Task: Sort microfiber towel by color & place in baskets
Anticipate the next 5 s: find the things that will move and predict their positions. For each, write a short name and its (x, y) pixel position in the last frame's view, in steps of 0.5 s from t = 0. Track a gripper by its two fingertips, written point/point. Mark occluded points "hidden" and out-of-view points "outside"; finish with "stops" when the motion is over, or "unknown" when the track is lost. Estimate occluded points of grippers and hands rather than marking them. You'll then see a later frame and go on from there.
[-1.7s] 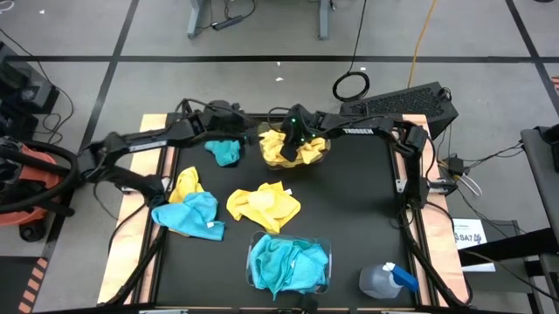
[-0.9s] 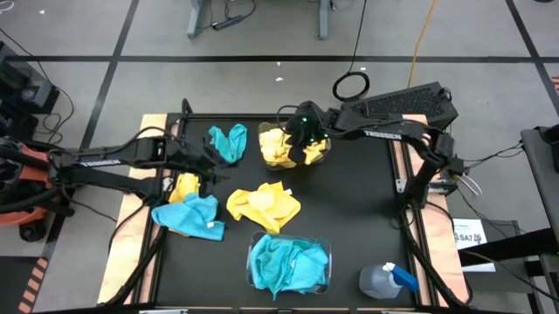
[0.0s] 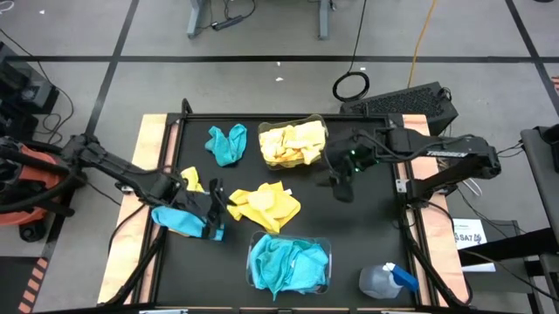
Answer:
yellow microfiber towel: (264, 206) (264, 206) (266, 206) (271, 205) (272, 204) (270, 201) (271, 184) (271, 163) (268, 141) (272, 135) (278, 138)
left gripper: (229, 215)/(237, 205) (244, 219)/(247, 201) (255, 223)/(252, 201) (252, 214)/(252, 206) (250, 205)/(250, 200) (246, 189)/(246, 185) (247, 170)/(247, 165) (248, 150)/(246, 146) (244, 130)/(243, 126) (255, 128)/(254, 124) (278, 139)/(278, 134)
right gripper: (318, 184)/(320, 169) (325, 209)/(321, 194) (330, 220)/(327, 203) (335, 228)/(332, 211) (337, 234)/(335, 217) (337, 235)/(336, 217) (335, 233)/(335, 215) (331, 233)/(331, 215) (325, 238)/(325, 220) (321, 241)/(320, 224) (319, 242)/(318, 225)

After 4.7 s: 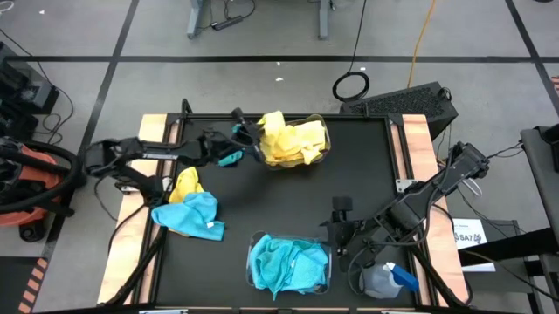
yellow microfiber towel: (275, 137) (280, 140) (280, 141) (279, 144) (274, 146) (269, 150) (269, 151) stops
left gripper: (264, 133)/(263, 127) (288, 143)/(288, 138) (287, 145)/(288, 140) (286, 147)/(287, 141) (283, 147)/(284, 141) (273, 144)/(276, 139) (272, 141)/(277, 137) (274, 140)/(282, 136) (274, 139)/(284, 134) (270, 139)/(282, 134) (263, 139)/(275, 134)
right gripper: (320, 242)/(319, 225) (319, 242)/(318, 225) (317, 245)/(315, 228) (315, 248)/(313, 230) (315, 248)/(313, 231) (314, 249)/(313, 231) (308, 221)/(310, 204) (293, 184)/(298, 168) (283, 164)/(288, 150) (280, 156)/(284, 145) (282, 152)/(282, 145)

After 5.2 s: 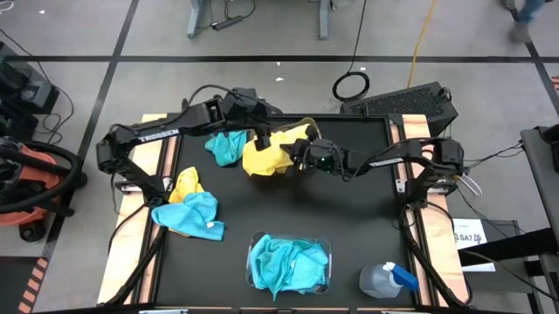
yellow microfiber towel: (266, 154) (267, 154) (269, 154) (273, 153) (277, 150) stops
left gripper: (260, 140)/(272, 134) (240, 148)/(249, 141) (252, 157)/(258, 147) (260, 160)/(265, 150) (258, 160)/(262, 152) (246, 167)/(253, 158) (236, 175)/(244, 166) (228, 193)/(236, 183) (221, 210)/(229, 200) (212, 225)/(220, 214) (198, 227)/(209, 216)
right gripper: (282, 150)/(281, 145) (288, 147)/(287, 143) (279, 167)/(282, 146) (270, 166)/(269, 147) (274, 159)/(273, 147) (286, 152)/(285, 143) (296, 146)/(295, 140) (296, 146)/(297, 140) (295, 146)/(299, 141) (296, 148)/(301, 143) (300, 160)/(302, 150)

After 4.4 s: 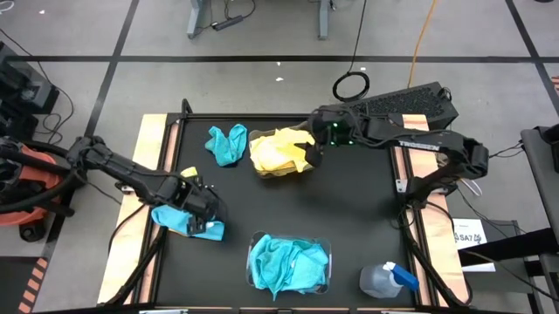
light blue microfiber towel: (190, 216) (191, 216) (192, 216) (197, 217) (203, 214) (217, 210) (241, 211) (259, 217) (266, 229) (270, 237) (280, 247)
left gripper: (215, 224)/(223, 214) (201, 227)/(211, 215) (187, 229)/(200, 217) (190, 225)/(200, 218) (194, 220)/(199, 215) (202, 212)/(206, 208) (223, 210)/(226, 206) (246, 218)/(247, 214) (266, 238)/(266, 233) (276, 251)/(277, 245) (275, 259)/(278, 242)
right gripper: (295, 146)/(300, 141) (299, 157)/(301, 148) (303, 169)/(302, 155) (303, 174)/(301, 159) (303, 177)/(301, 161) (298, 191)/(296, 174) (283, 218)/(282, 199) (274, 235)/(272, 215) (277, 240)/(272, 220) (288, 249)/(281, 234) (305, 260)/(300, 250)

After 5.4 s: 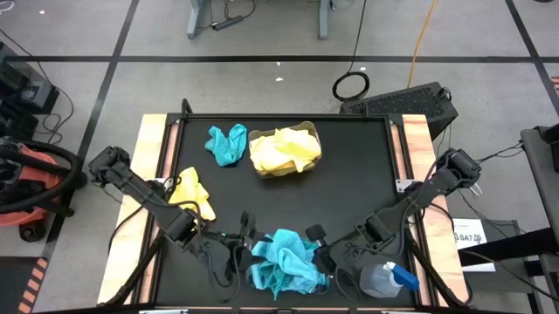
clear basket of teal towels: (289, 263) (287, 263) (285, 259) (287, 253) stops
left gripper: (266, 260)/(272, 240) (261, 248)/(266, 229) (260, 243)/(263, 224) (261, 241)/(265, 221) (265, 243)/(270, 224) (274, 250)/(281, 234) (281, 254)/(285, 243) (279, 253)/(283, 241) (269, 243)/(276, 228) (267, 211)/(273, 200) (260, 180)/(266, 172)
right gripper: (315, 266)/(310, 257) (309, 270)/(303, 261) (305, 267)/(300, 258) (314, 260)/(310, 250) (320, 256)/(316, 246) (319, 256)/(314, 246) (308, 255)/(305, 246) (299, 252)/(296, 244) (306, 250)/(303, 240) (318, 251)/(313, 238) (328, 253)/(322, 236)

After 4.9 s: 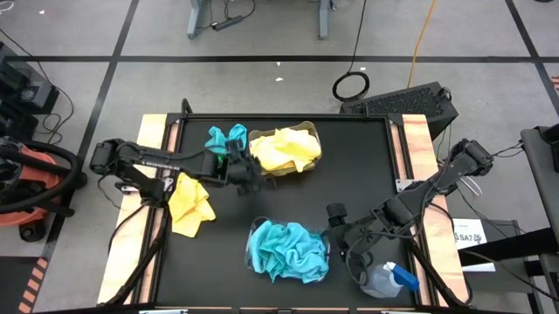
teal microfiber towel: (227, 145) (227, 145) (228, 144) (231, 142) (231, 145) (230, 162) (239, 193) (249, 230) (261, 241) (274, 245) (278, 246)
left gripper: (265, 186)/(271, 178) (240, 158)/(247, 147) (229, 150)/(240, 137) (235, 148)/(243, 137) (235, 148)/(238, 143) (229, 166)/(231, 161) (235, 199)/(237, 195) (240, 235)/(242, 231) (254, 246)/(256, 241) (266, 252)/(269, 246) (269, 253)/(273, 247)
right gripper: (328, 252)/(321, 235) (332, 256)/(325, 239) (332, 256)/(325, 238) (330, 256)/(324, 238) (330, 256)/(324, 238) (329, 256)/(323, 237) (327, 257)/(321, 238) (325, 258)/(319, 239) (324, 259)/(318, 239) (312, 266)/(306, 247) (296, 265)/(290, 247)

